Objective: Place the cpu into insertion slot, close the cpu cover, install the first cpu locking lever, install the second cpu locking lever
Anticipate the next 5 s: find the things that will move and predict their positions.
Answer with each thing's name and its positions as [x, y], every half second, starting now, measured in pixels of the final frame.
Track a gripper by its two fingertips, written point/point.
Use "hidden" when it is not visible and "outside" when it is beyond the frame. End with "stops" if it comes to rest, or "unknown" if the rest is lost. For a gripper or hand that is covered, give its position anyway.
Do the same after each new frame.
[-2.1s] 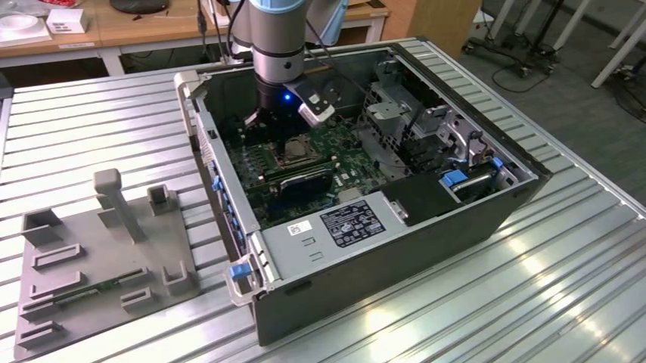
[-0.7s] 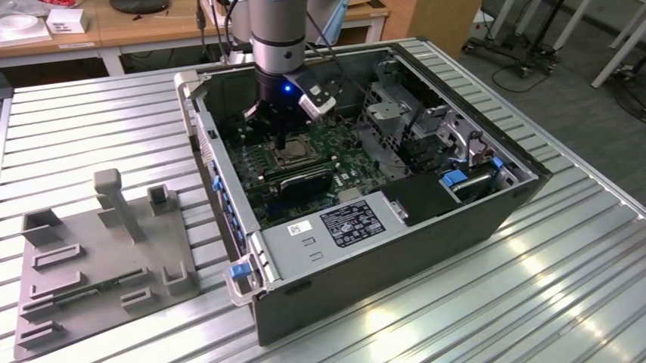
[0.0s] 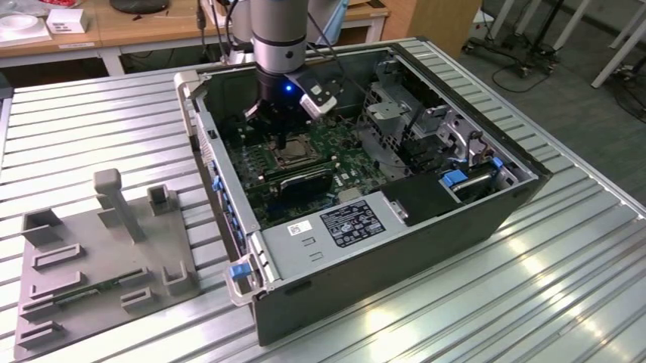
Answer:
gripper: [283, 148]/[283, 148] [288, 146]/[287, 146] [293, 145]/[293, 145] [294, 144]/[294, 144] [295, 143]/[294, 144] [295, 143]/[295, 143] [297, 143]/[296, 143] [297, 143]/[296, 143] [297, 142]/[296, 142] [297, 139]/[296, 139] [297, 136]/[297, 136]

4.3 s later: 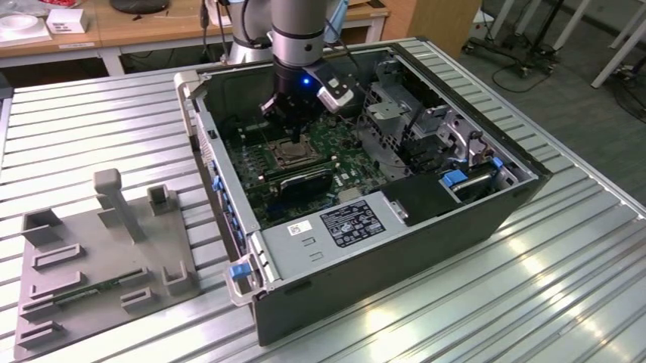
gripper: [297, 141]/[296, 141] [297, 137]/[297, 137] [297, 134]/[297, 134] [297, 134]/[297, 134] [296, 135]/[295, 135] [291, 136]/[291, 136] [286, 137]/[286, 137] [285, 137]/[285, 138] [285, 136]/[285, 136] stops

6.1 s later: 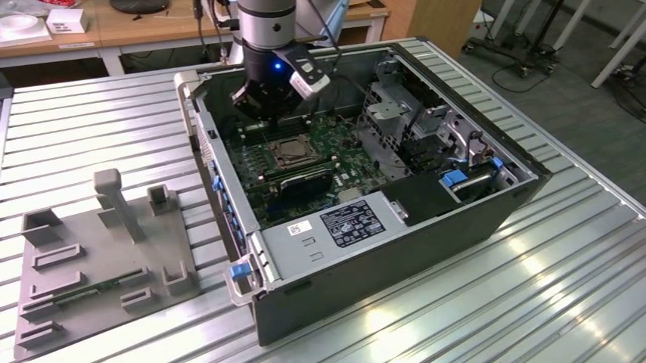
gripper: [275, 135]/[275, 135] [269, 137]/[268, 137] [264, 138]/[264, 138] [264, 138]/[263, 138] [261, 136]/[261, 137] [259, 136]/[258, 136] [258, 135]/[257, 135] [256, 134]/[256, 134] stops

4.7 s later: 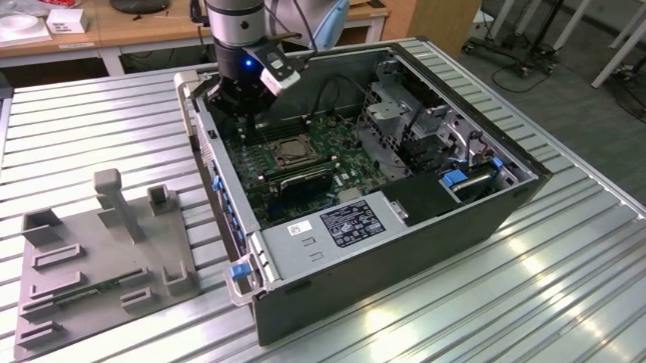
metal cpu locking lever: [264, 136] [264, 136] [264, 136] [264, 136] [266, 135] [268, 134] [273, 132] [279, 132] stops
gripper: [253, 132]/[253, 132] [252, 131]/[252, 131] [252, 131]/[252, 131] [253, 131]/[253, 131] [257, 130]/[256, 131] [262, 129]/[262, 129] [269, 128]/[268, 128] [275, 126]/[274, 126] [274, 124]/[274, 125] stops

